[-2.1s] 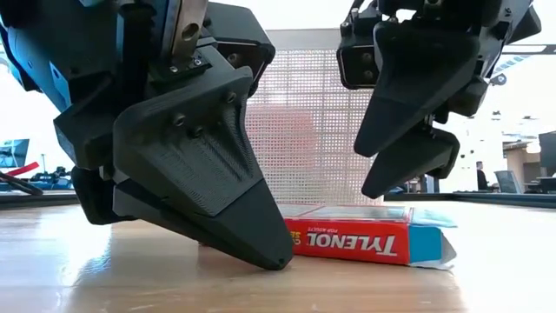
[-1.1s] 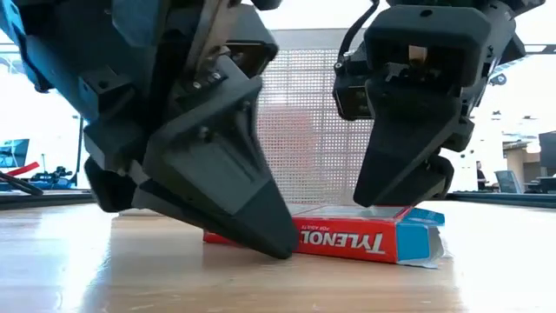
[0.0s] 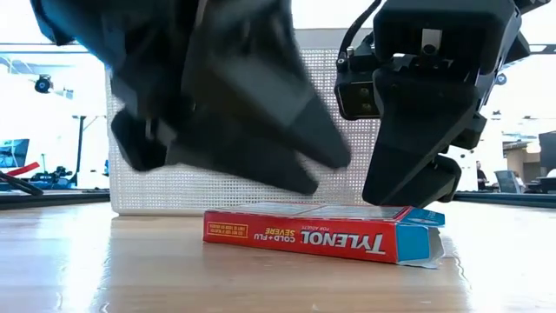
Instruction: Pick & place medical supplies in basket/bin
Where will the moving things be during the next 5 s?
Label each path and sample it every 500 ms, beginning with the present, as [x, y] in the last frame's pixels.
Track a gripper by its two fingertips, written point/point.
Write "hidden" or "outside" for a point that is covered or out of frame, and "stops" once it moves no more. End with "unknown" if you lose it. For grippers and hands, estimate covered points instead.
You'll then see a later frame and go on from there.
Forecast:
red Tylenol box: [322, 233] [294, 227] [294, 225] [294, 208] [285, 148] [268, 2] hidden hidden hidden hidden hidden
robot's left gripper: [321, 184]/[351, 166] [258, 251]/[283, 241] [249, 260]/[273, 252] [249, 260]/[272, 252] [289, 107]/[315, 71] outside outside outside outside outside outside
robot's right gripper: [367, 206]/[373, 233] [342, 165]/[350, 203] [313, 178]/[326, 206] [278, 197]/[295, 234] [269, 143]/[272, 151] outside [288, 50]/[296, 55] outside/[364, 22] outside outside outside

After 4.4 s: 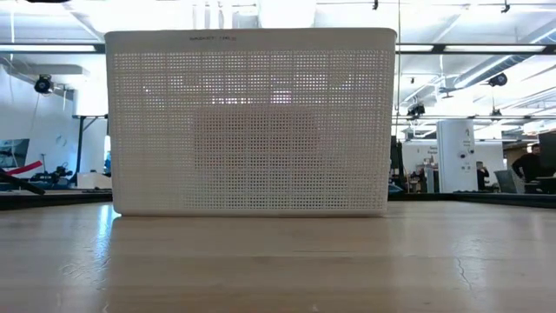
white plastic bag with blue print: hidden hidden hidden [512, 202] [477, 191] [456, 184] [456, 184] [443, 187] [460, 187] [460, 189] [449, 176]
robot's left gripper: outside outside outside outside [144, 52]/outside [244, 93]/[273, 40] [335, 131]/[375, 82] [307, 210]/[336, 187] [278, 255]/[305, 237] [323, 123]/[350, 101] [347, 215]/[372, 208]
robot's right gripper: outside outside outside/[500, 127] outside outside outside outside [538, 136]/outside outside outside outside

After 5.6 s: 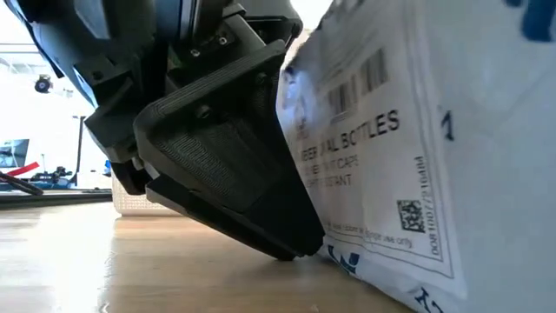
white plastic bag with blue print: [426, 148] [427, 148] [452, 152] [450, 154] [430, 113] [400, 54] hidden hidden hidden hidden hidden
robot's left gripper: [296, 265]/[317, 265] [306, 249]/[328, 245] [341, 184]/[370, 169] [281, 193]/[296, 187] [118, 222]/[113, 222] [50, 147]/[45, 134] [70, 99]/[65, 82] [88, 84]/[86, 66] outside outside outside
robot's right gripper: [464, 97]/[497, 180] [413, 7]/[432, 112] outside/[430, 65] outside/[432, 80] [360, 143]/[439, 184] outside outside/[277, 25] outside outside outside outside

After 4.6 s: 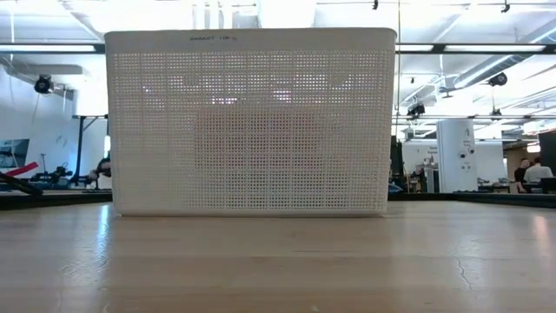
white mesh basket: [250, 122] [250, 122] [275, 120] [292, 119] [304, 118] stops
robot's left gripper: outside outside [128, 93]/[128, 93] [167, 65]/[167, 65] [130, 16]/[130, 16] [101, 0]/[101, 0] [117, 15]/[117, 15] [131, 69]/[131, 69] [134, 95]/[134, 95] [134, 133]/[134, 133] [133, 143]/[133, 143]
robot's right gripper: outside outside outside outside outside outside/[454, 2] outside/[448, 14] [482, 11]/[441, 58] [479, 27]/[441, 75] [474, 44]/[439, 85] [466, 49]/[436, 88]

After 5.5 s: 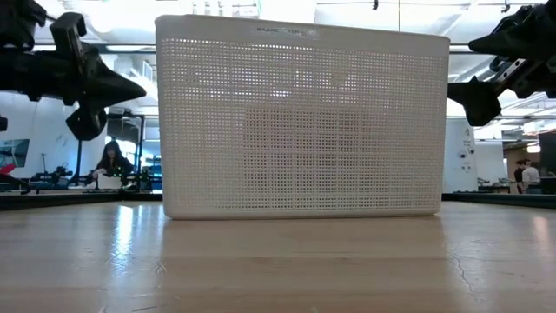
robot's left gripper: [139, 94]/[139, 94] [140, 93]/[140, 93] [138, 88]/[138, 88] [135, 82]/[135, 82] [124, 74]/[124, 74] [124, 78]/[124, 78] [127, 103]/[127, 103] [127, 127]/[127, 127] [124, 144]/[124, 144] [123, 150]/[123, 150] [123, 149]/[123, 149]
robot's right gripper: [467, 49]/[436, 89] [467, 49]/[436, 89] [467, 49]/[436, 89] [467, 49]/[436, 89] [467, 49]/[436, 89] [467, 49]/[436, 89] [467, 49]/[436, 89] [471, 36]/[436, 62] [471, 52]/[436, 72] stops

